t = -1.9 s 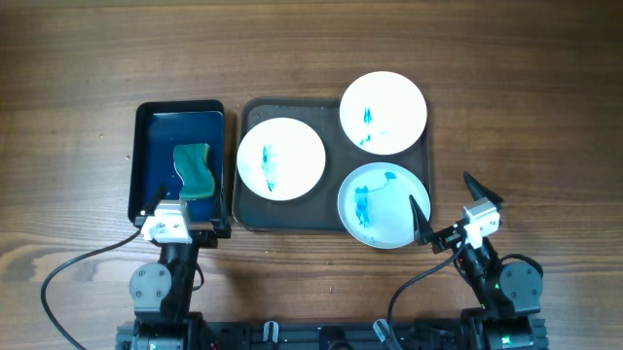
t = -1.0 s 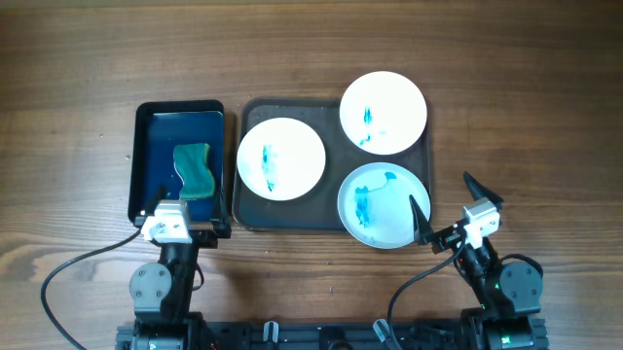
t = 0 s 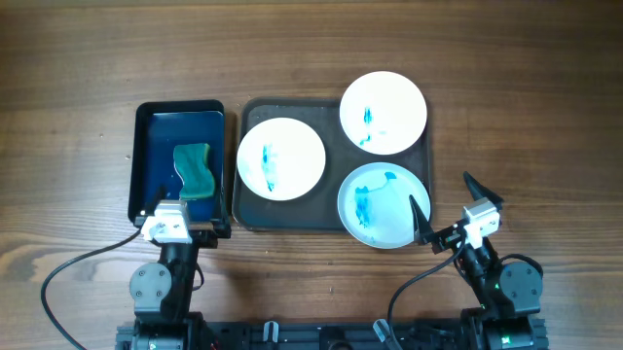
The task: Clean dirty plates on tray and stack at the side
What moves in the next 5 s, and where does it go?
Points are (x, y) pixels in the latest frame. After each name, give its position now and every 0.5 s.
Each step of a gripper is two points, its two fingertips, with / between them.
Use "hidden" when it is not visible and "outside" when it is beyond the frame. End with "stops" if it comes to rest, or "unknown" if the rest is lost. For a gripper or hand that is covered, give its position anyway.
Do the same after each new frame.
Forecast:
green sponge: (194, 172) (194, 172) (194, 172) (194, 172) (194, 172) (194, 172) (194, 172) (194, 172) (194, 172) (194, 167) (246, 144)
robot's left gripper: (165, 185)/(218, 187) (169, 187)/(216, 183) (156, 130)/(211, 123) (171, 108)/(224, 102) (171, 99)/(222, 88) (160, 103)/(213, 92) (141, 152)/(185, 131) (164, 171)/(195, 158) (177, 177)/(205, 166) (199, 183)/(199, 183) (247, 140)/(247, 140)
robot's right gripper: (420, 182)/(468, 172) (416, 183)/(463, 172) (398, 136)/(445, 127) (372, 112)/(410, 113) (322, 157)/(347, 157) (321, 159)/(333, 159) (327, 156)/(328, 156) (324, 153)/(325, 153) (323, 152)/(323, 152) (324, 158)/(325, 158) (340, 156)/(340, 156)

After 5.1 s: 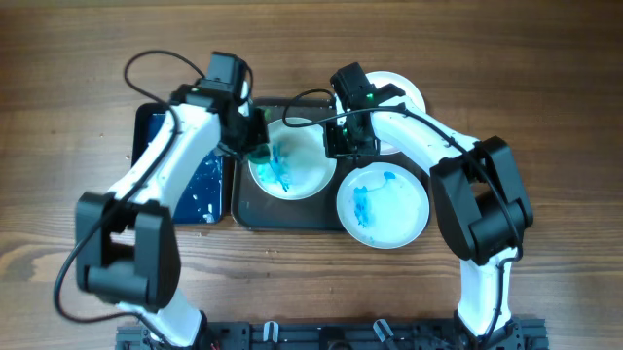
green sponge: (259, 139) (278, 158) (285, 158) (288, 157) (302, 153) (293, 156) (300, 163) (264, 145) (246, 127) (235, 117) (235, 117)
white plate with blue smear: (292, 158) (295, 158) (295, 158) (295, 158) (294, 159) (294, 163) (295, 164) (292, 160) (293, 161) (302, 150) (311, 128)
robot's left gripper: (257, 144)/(258, 143) (285, 163)/(286, 163) (281, 169)/(281, 168) (284, 166)/(284, 166) (306, 159)/(306, 158) (303, 181)/(303, 181) (302, 166)/(302, 166) (289, 168)/(289, 168) (249, 114)/(249, 114) (235, 122)/(235, 121) (234, 122)/(234, 122)
robot's right gripper: (340, 156)/(341, 156) (342, 155)/(342, 155) (342, 155)/(342, 155) (341, 159)/(341, 159) (340, 159)/(341, 159) (339, 161)/(339, 161) (340, 159)/(341, 159) (339, 161)/(339, 161) (341, 163)/(341, 163) (355, 130)/(356, 130) (341, 116)/(341, 116)

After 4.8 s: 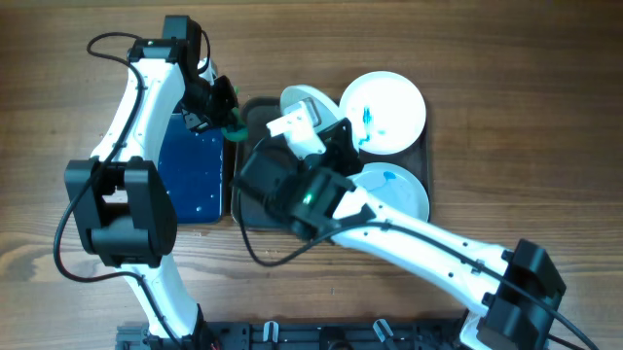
green sponge: (235, 117) (235, 117) (234, 117) (238, 119) (248, 125) (261, 146) (289, 165) (279, 164) (275, 155) (287, 161) (256, 132)
white plate with blue smear: (316, 124) (304, 134) (288, 162) (280, 174) (285, 164) (289, 158) (291, 157) (291, 154) (292, 150) (291, 150) (302, 143)
robot's left gripper: (234, 122)/(234, 122) (233, 122)/(234, 122) (233, 122)/(233, 122) (233, 122)/(233, 122) (243, 123)/(243, 123) (263, 155)/(263, 155) (306, 185)/(306, 185) (265, 172)/(265, 172) (284, 165)/(284, 165) (293, 174)/(293, 174) (232, 117)/(233, 117)
robot's right gripper: (350, 114)/(351, 114) (339, 121)/(339, 121) (328, 165)/(330, 165) (310, 155)/(329, 145) (323, 157)/(324, 157) (340, 155)/(341, 155) stops

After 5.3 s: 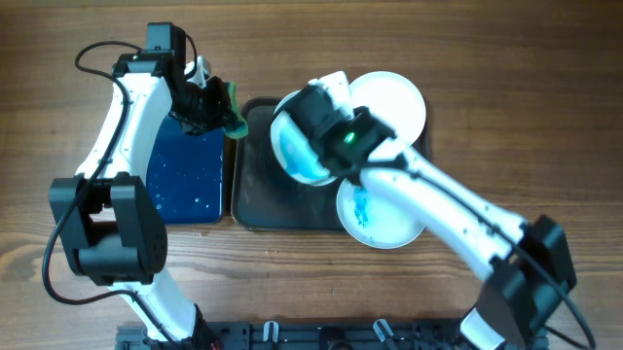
green sponge: (234, 112) (240, 114) (257, 119) (273, 123) (273, 122) (273, 121) (272, 121) (271, 122) (270, 122) (269, 122) (270, 149)
white plate with blue smear: (310, 137) (337, 114) (419, 104) (489, 98) (487, 119) (486, 139) (485, 149) stops
white plate with blue smear and spot: (383, 205) (383, 205) (383, 205) (383, 205) (383, 205) (383, 205) (380, 205) (360, 200) (326, 188) (293, 173) (287, 172)
robot's left gripper: (233, 119)/(234, 119) (233, 119)/(233, 119) (245, 123)/(245, 122) (272, 129)/(272, 129) (272, 127)/(272, 127) (272, 127)/(272, 127) (270, 128)/(270, 128) (269, 128)/(270, 128) (268, 128)/(269, 128) (268, 128)/(268, 128) (269, 152)/(270, 152)
robot's right gripper: (358, 116)/(358, 116) (343, 112)/(343, 112) (363, 105)/(363, 105) (550, 136)/(550, 136) (521, 166)/(533, 179) (451, 183)/(472, 193) (433, 219)/(446, 223) (432, 227)/(432, 227) (370, 179)/(370, 179) (334, 167)/(349, 169) (337, 170)/(337, 170)

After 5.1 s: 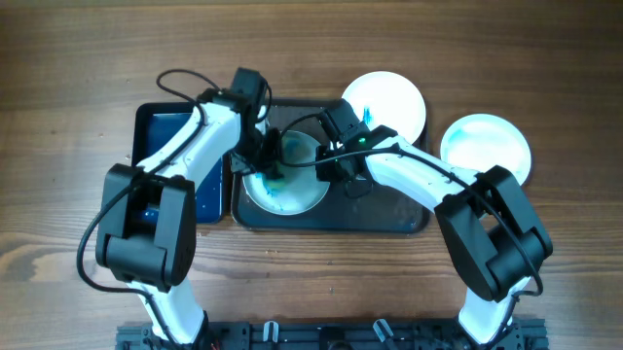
green sponge: (271, 157) (273, 175) (273, 172) (276, 169) (289, 166) (292, 165) (286, 157) (266, 148) (224, 139) (220, 133) (224, 133)
white plate with blue smear: (486, 154) (486, 160) (488, 163) (488, 166) (489, 169) (489, 171) stops
white plate with blue smear and spot: (286, 172) (287, 173) (288, 171) (288, 169) (289, 168) (289, 169) (288, 169) (287, 168) (295, 170) (308, 132) (352, 120)
robot's left gripper: (273, 168)/(273, 168) (280, 186)/(280, 186) (268, 183)/(268, 183) (288, 167)/(288, 167) (285, 194)/(285, 193) (276, 164)/(276, 164) (304, 181)/(304, 181) (259, 159)/(259, 159) (215, 140)/(215, 140) (219, 132)/(219, 132) (221, 131)/(221, 131)
robot's right gripper: (337, 170)/(337, 170) (338, 172)/(338, 172) (338, 172)/(339, 172) (339, 171)/(339, 171) (338, 170)/(338, 170) (337, 171)/(338, 171) (338, 171)/(338, 171) (337, 171)/(338, 171) (351, 164)/(352, 164) (359, 134)/(359, 134) (365, 124)/(366, 124)

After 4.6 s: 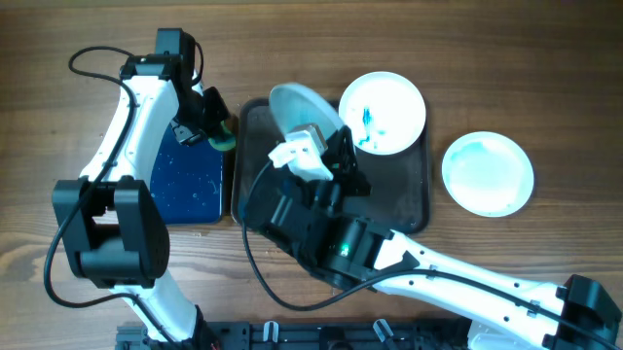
green sponge: (221, 132) (225, 133) (228, 134) (232, 134) (232, 133) (233, 132) (235, 131) (253, 130) stops
white plate with blue smear and spot: (311, 122) (362, 120) (414, 117) (466, 115) (477, 145) (488, 175) stops
white plate with blue smear: (383, 113) (383, 113) (383, 113) (383, 113) (383, 113) (383, 113) (383, 113) (383, 113) (383, 113) (378, 119) (336, 146)
robot's left gripper: (220, 131)/(220, 131) (221, 131)/(221, 131) (221, 135)/(221, 135) (231, 135)/(232, 135) (232, 134)/(232, 134) (232, 132)/(232, 132) (233, 131)/(233, 131) (255, 131)/(255, 131) stops
robot's right gripper: (361, 130)/(362, 130) (365, 124)/(366, 124) (369, 144)/(369, 143) (525, 146)/(525, 146) (545, 184)/(545, 185) (536, 199)/(543, 204) (462, 123)/(493, 136) (411, 106)/(436, 110) (418, 120)/(431, 122) (423, 125)/(424, 125) (381, 158)/(381, 158)

